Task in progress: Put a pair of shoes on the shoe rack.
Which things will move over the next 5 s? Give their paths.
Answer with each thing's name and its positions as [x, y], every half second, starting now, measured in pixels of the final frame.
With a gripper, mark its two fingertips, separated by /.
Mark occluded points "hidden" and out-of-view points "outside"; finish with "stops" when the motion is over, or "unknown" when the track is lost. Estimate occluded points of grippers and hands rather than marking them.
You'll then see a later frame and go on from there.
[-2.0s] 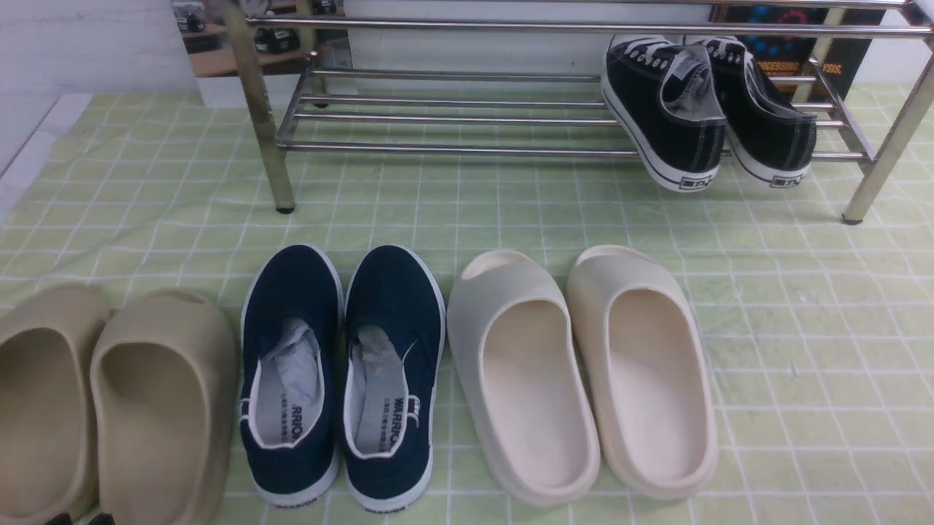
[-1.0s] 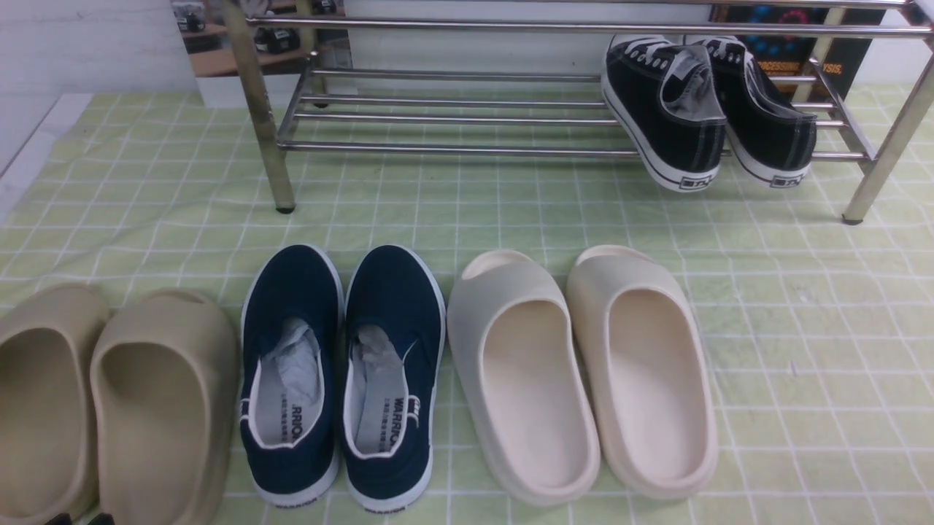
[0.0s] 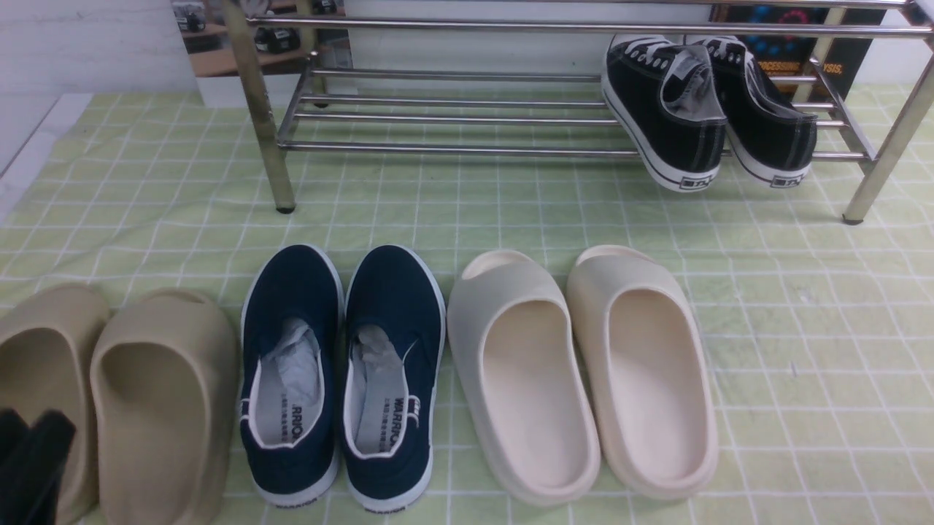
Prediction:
navy slip-on shoe: [292, 376] [292, 376] [292, 376] [292, 376] [291, 375] [299, 250] [353, 150] [409, 82] [404, 109] stops
robot's left gripper: [27, 434]/[65, 437] outside outside [210, 412]/[244, 399] [248, 427]/[268, 419] [251, 303]/[256, 301] [324, 162]/[327, 161] [386, 110]/[389, 109] [358, 119]/[395, 104] [317, 21]/[351, 8] [363, 286]/[363, 286]

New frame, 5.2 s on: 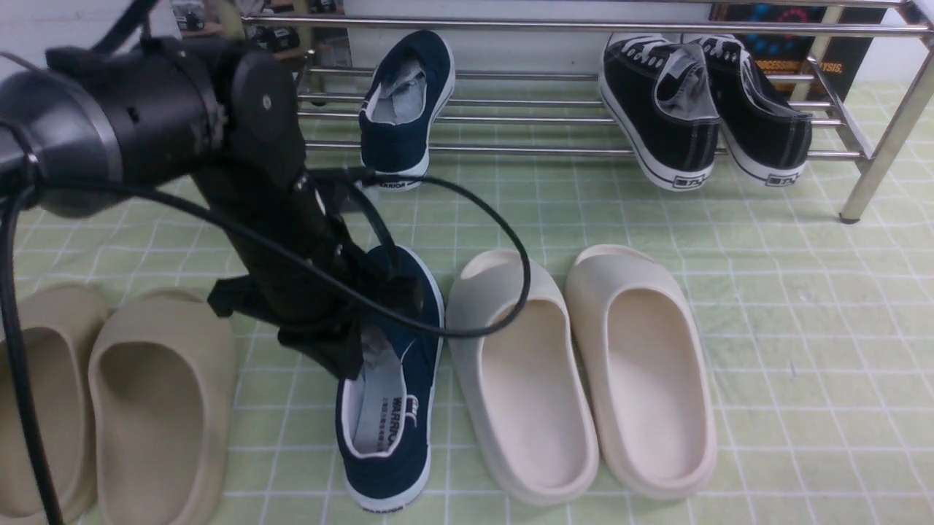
navy slip-on shoe: [391, 378] [390, 378] [431, 279] [478, 169] [503, 122] [503, 98] [496, 117] stops
robot's left gripper: [362, 369]/[362, 369] [323, 422]/[364, 420] [365, 319]/[366, 319] [463, 185]/[464, 185] [484, 154]/[485, 154] [486, 126]/[495, 124] [471, 84]/[507, 77] outside [153, 46]/[153, 46] [140, 392]/[140, 392] [169, 493]/[169, 493]

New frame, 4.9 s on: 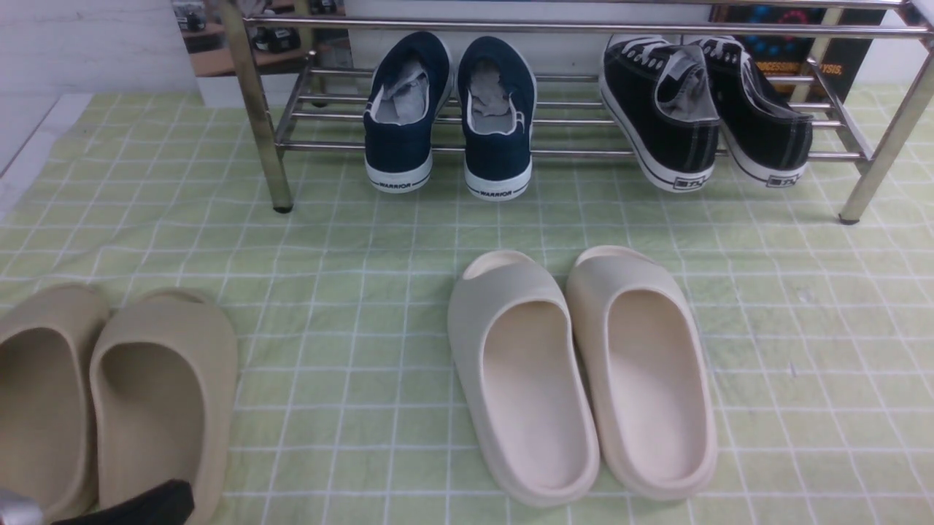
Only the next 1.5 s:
robot's left gripper: [179, 502]/[179, 502] [85, 500]/[85, 500] outside outside

